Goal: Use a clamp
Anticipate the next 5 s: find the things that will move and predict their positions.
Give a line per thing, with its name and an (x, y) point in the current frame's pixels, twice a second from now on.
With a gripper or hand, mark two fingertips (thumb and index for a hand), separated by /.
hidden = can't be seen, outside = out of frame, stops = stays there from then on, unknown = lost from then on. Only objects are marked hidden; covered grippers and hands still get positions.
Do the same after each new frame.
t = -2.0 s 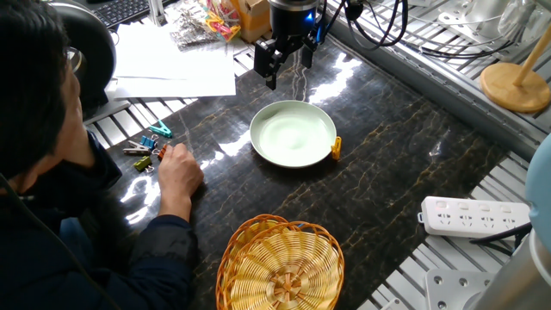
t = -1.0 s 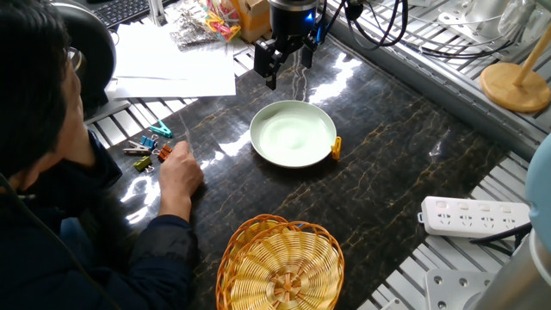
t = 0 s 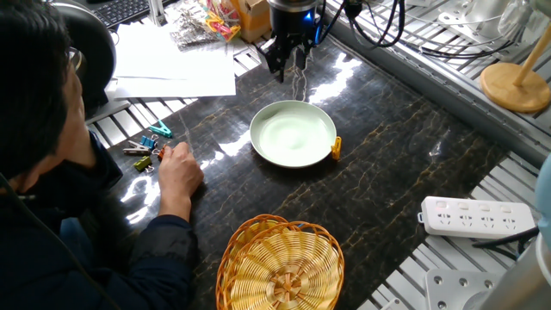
gripper: (290, 75)/(290, 75) (291, 68)/(292, 68) (294, 69)/(295, 68) (315, 69)/(315, 69) (308, 70)/(309, 69) (308, 61)/(308, 61) (306, 42)/(307, 42) (319, 43)/(319, 42) (317, 42)/(318, 41) (310, 43)/(311, 42) (311, 73)/(312, 72)

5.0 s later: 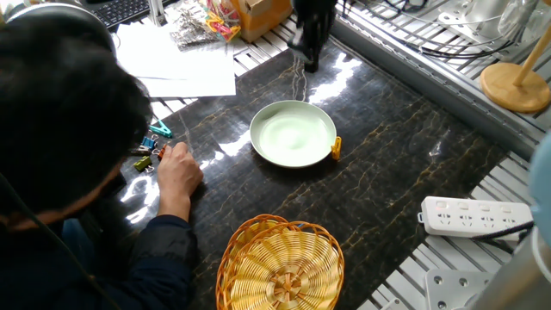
gripper: (311, 71)/(312, 71) (329, 86)/(329, 85) (338, 96)/(339, 95) (339, 125)/(355, 97) (341, 139)/(352, 112) (334, 146)/(344, 122) (329, 150)/(338, 128) (328, 151)/(336, 132) (330, 152)/(338, 133) (332, 154)/(340, 137) (335, 149)/(335, 148)

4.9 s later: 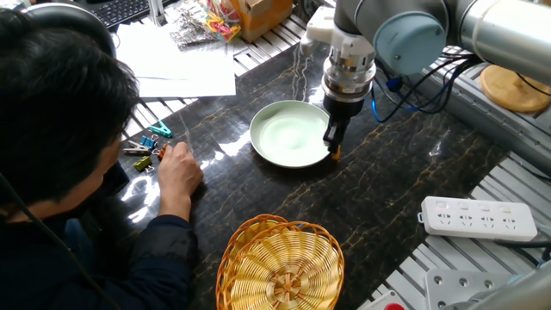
yellow clamp: (337, 149) (334, 152) (329, 146) (299, 134) (284, 123) (267, 121) (238, 127) (249, 124) (238, 123) stops
pale green plate: (293, 133) (292, 133) (292, 133) (255, 136) (218, 153) (204, 170) (197, 183) (193, 185) (193, 185) (193, 185) (198, 199)
hand on the right: (167, 146)/(182, 143) (167, 146)/(182, 143) (199, 146)/(215, 144) (214, 148)/(224, 156) (206, 166)/(219, 166) (241, 176)/(256, 177) (240, 176)/(253, 174) (240, 171)/(255, 169) (183, 225)/(196, 228) (187, 218)/(189, 236) (193, 235)/(193, 248)
gripper: (334, 150)/(337, 146) (334, 147)/(335, 147) (327, 138)/(327, 138) (299, 128)/(299, 127) (282, 116)/(282, 116) (263, 117)/(263, 116) (239, 120)/(239, 120) (248, 116)/(248, 116) (236, 114)/(236, 114) stops

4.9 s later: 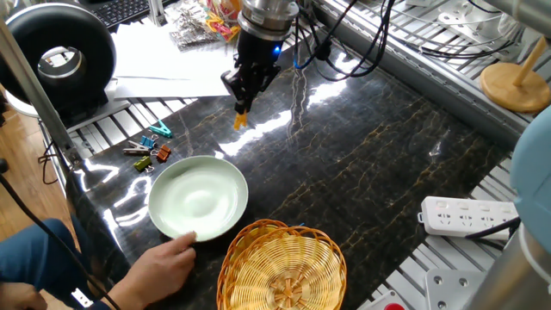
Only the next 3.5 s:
yellow clamp: (241, 119) (231, 130) (221, 141) (218, 151) (225, 157) (229, 160) stops
hand on the right: (194, 234)/(193, 248) (188, 237)/(191, 246) (183, 240)/(190, 243) stops
gripper: (241, 110)/(242, 110) (225, 121)/(226, 121) (216, 135)/(216, 135) (217, 143)/(218, 143) (225, 148)/(225, 148) (222, 159)/(235, 150) (223, 160)/(241, 146) (253, 133)/(253, 132)

